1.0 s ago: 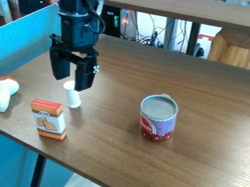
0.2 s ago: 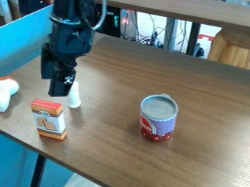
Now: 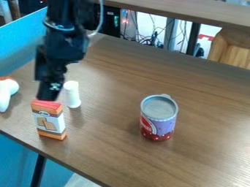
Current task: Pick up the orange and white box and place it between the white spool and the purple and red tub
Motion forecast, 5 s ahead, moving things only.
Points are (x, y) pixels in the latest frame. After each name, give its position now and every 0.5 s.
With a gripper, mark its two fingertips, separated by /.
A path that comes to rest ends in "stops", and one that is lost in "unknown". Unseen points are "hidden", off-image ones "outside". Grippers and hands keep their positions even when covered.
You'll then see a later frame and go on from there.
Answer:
orange and white cracker box: (49, 119) (49, 119) (49, 119) (48, 118) (48, 118) (52, 113) (76, 94) (105, 78) (115, 84) (120, 87) (123, 86)
black robot gripper: (46, 100)/(43, 80) (31, 103)/(36, 83) (31, 111)/(38, 91) (34, 110)/(39, 94) (36, 109)/(40, 98) (43, 105)/(45, 97) (67, 89)/(68, 82) (99, 74)/(98, 67) (110, 80)/(110, 73) (116, 81)/(117, 75) (118, 80)/(119, 73)

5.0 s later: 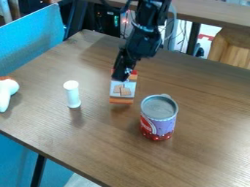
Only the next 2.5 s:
black robot gripper: (118, 80)/(119, 73) (117, 86)/(118, 75) (107, 87)/(105, 74) (84, 81)/(76, 71) (60, 76)/(46, 67) (41, 71)/(23, 64)

